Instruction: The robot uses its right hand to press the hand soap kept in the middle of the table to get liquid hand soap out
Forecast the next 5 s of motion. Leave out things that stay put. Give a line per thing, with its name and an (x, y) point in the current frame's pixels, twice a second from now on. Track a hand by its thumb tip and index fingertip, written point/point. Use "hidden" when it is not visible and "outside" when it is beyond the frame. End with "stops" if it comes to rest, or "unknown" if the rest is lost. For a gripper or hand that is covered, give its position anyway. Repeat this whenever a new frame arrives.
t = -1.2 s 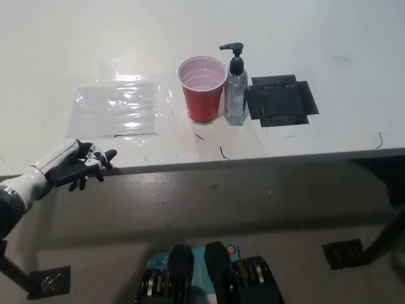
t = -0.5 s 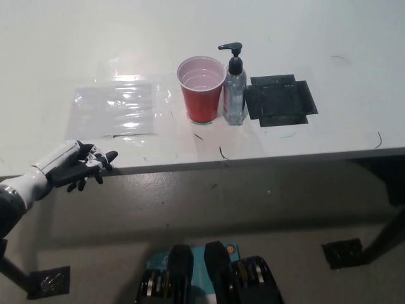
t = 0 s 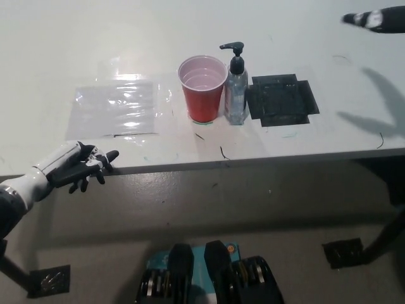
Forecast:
left hand: (118, 153)/(112, 170) (116, 144)/(114, 173) (115, 138)/(116, 175) (117, 138)/(118, 175) (118, 134)/(118, 172) (119, 129)/(117, 167) (120, 125)/(117, 162) (122, 118)/(119, 155) (124, 113)/(120, 151) (124, 108)/(121, 146) (124, 102)/(120, 141)
right hand: (343, 19)/(370, 0) (271, 33)/(276, 0) (229, 64)/(220, 6) (222, 93)/(205, 19) (231, 105)/(209, 34) (238, 111)/(206, 49) (249, 111)/(210, 56) (249, 111)/(212, 55) (242, 114)/(210, 53) (238, 115)/(210, 52) (237, 115)/(210, 52)

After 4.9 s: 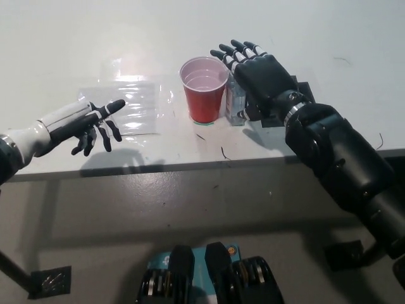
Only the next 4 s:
left hand: (124, 102)/(120, 141) (123, 102)/(120, 141) (123, 120)/(119, 157) (121, 140)/(117, 176) (119, 151)/(115, 188) (116, 154)/(112, 191) (112, 152)/(110, 189) (110, 150)/(109, 187) (109, 148)/(108, 186)
right hand: (238, 115)/(211, 52) (234, 116)/(208, 53) (243, 114)/(215, 48) (249, 94)/(222, 25) (264, 64)/(251, 0) (321, 90)/(331, 18) (365, 163)/(394, 84) (373, 204)/(404, 143) (381, 199)/(404, 143)

